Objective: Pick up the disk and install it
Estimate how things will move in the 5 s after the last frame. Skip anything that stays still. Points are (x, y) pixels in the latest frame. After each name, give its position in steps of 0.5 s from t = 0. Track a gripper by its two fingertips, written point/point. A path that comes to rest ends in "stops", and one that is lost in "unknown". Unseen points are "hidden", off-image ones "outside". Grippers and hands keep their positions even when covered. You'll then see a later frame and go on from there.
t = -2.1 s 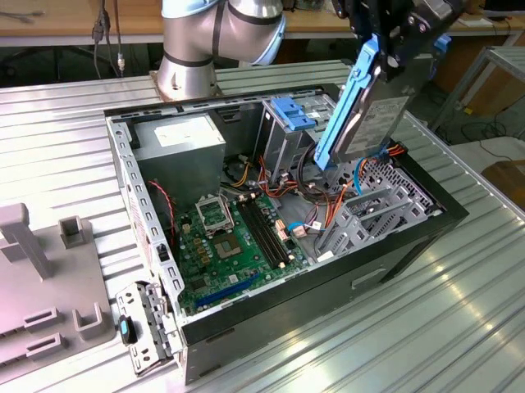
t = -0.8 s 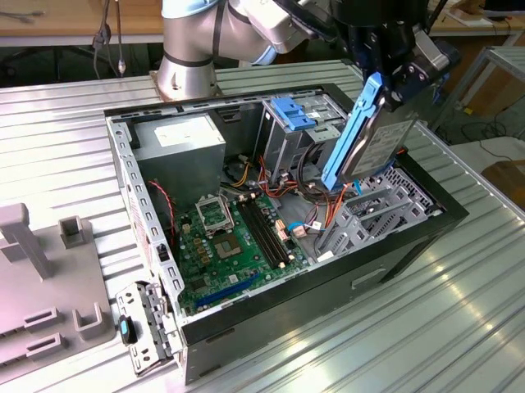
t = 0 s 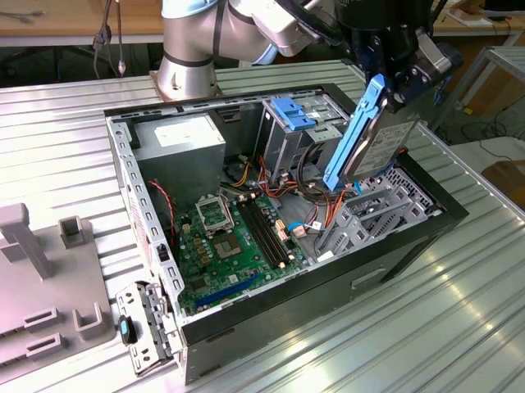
hard disk in blue caddy: (386, 129) (390, 137) (395, 143) (399, 147) (400, 149) (405, 151) (407, 152) (409, 154) (411, 157) (413, 159) (413, 161)
gripper: (383, 87)/(401, 102) (384, 96)/(402, 111) (392, 100)/(409, 115) (395, 106)/(413, 121) (395, 109)/(412, 124) (401, 110)/(418, 125) (403, 111)/(420, 126) (407, 112)/(424, 127) (409, 116)/(426, 131) (410, 120)/(427, 134) (409, 122)/(425, 137)

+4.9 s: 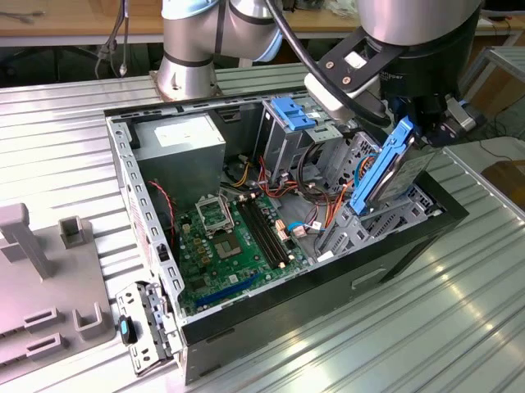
hard disk in blue caddy: (413, 161) (411, 162) (409, 163) (407, 165) (404, 168) (403, 169) (397, 177) (382, 194) (368, 212) (362, 219) (362, 219)
gripper: (409, 122)/(426, 137) (407, 124)/(424, 139) (406, 126)/(422, 141) (404, 128)/(421, 143) (402, 133)/(417, 148) (400, 136)/(415, 151) (399, 136)/(415, 151) (398, 134)/(417, 153) (395, 154)/(396, 155) (389, 160)/(390, 161) (390, 162)/(391, 162)

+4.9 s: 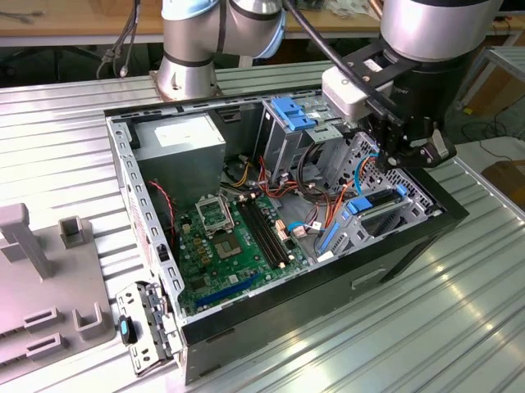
gripper: (389, 162)/(390, 162) (397, 161)/(398, 161) (409, 158)/(410, 158) (414, 157)/(414, 157) (414, 157)/(414, 157) (414, 157)/(414, 157) (422, 155)/(422, 155) (431, 144)/(431, 144) (422, 133)/(422, 133) (411, 125)/(412, 125) (407, 123)/(407, 123)

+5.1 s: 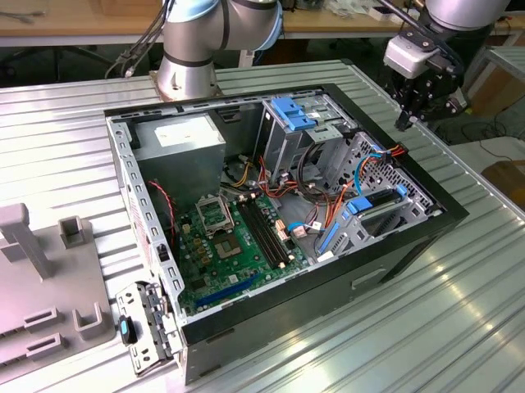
gripper: (406, 122)/(406, 123) (400, 120)/(400, 120) (405, 118)/(406, 119) (404, 117)/(404, 118) (402, 117)/(403, 117) (410, 127)/(411, 127) (409, 127)/(409, 127) (406, 126)/(406, 126) (401, 124)/(407, 125) (397, 124)/(407, 125) (396, 125)/(405, 126)

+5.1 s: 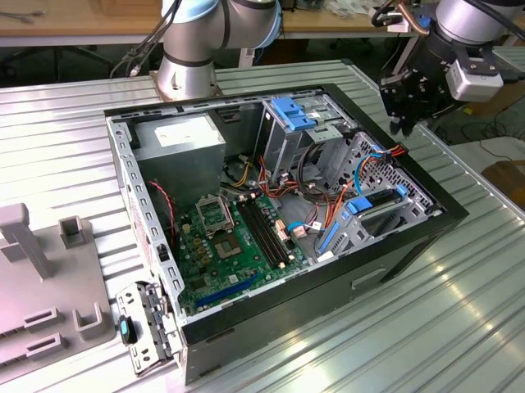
gripper: (395, 126)/(405, 127) (397, 130)/(407, 131) (398, 134)/(408, 134) (396, 136)/(405, 135) (400, 137)/(409, 136) (397, 138)/(406, 137) (396, 141)/(404, 139) (395, 138)/(403, 136) (397, 136)/(406, 135) (400, 140)/(408, 138) (401, 145)/(409, 143)

